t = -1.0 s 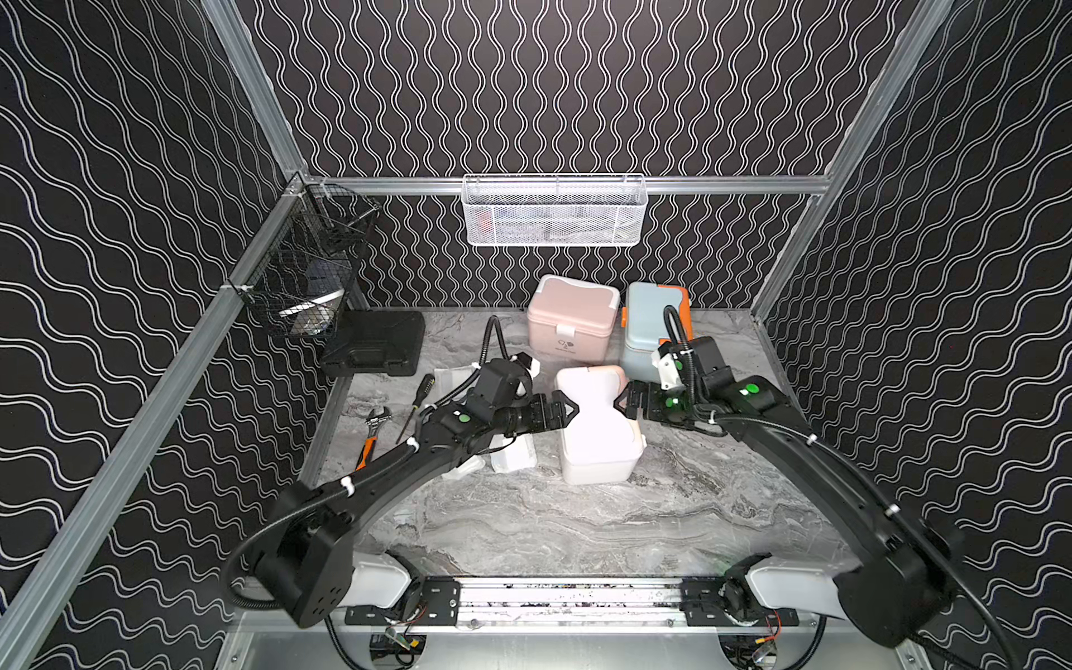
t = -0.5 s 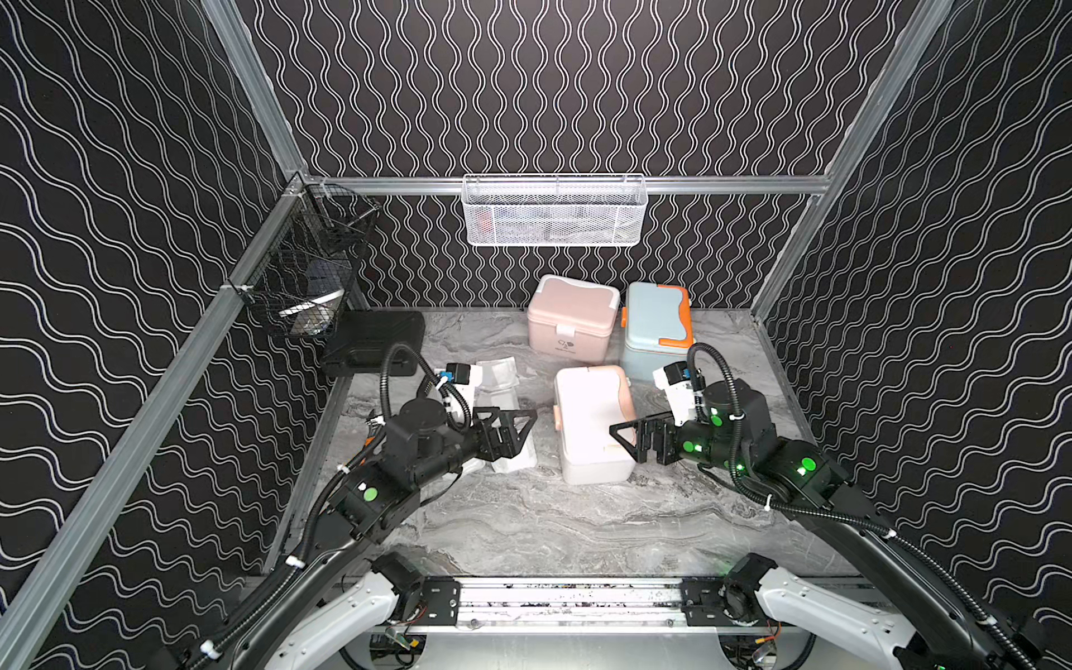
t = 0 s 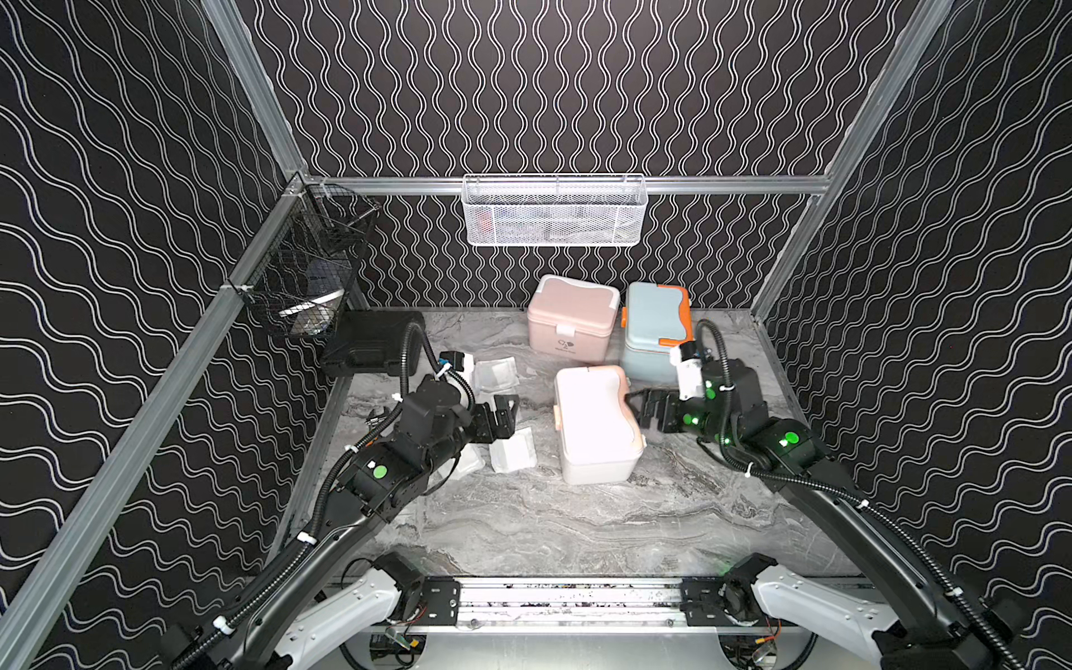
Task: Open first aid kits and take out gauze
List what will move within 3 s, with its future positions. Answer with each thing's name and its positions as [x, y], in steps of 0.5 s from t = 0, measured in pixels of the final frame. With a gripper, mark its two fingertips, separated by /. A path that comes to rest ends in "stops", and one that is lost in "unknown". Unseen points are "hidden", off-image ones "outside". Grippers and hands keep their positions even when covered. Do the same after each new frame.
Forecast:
robot's left gripper: [473, 399]/[517, 398] [399, 414]/[443, 398] [395, 438]/[438, 427] [397, 427]/[438, 420] [399, 409]/[438, 404] [434, 396]/[473, 399] [428, 400]/[467, 403]
robot's right gripper: [627, 397]/[667, 398] [707, 378]/[749, 396] [725, 407]/[766, 431] [717, 406]/[755, 427] [713, 410]/[752, 428] [690, 391]/[729, 400] [688, 396]/[726, 405]

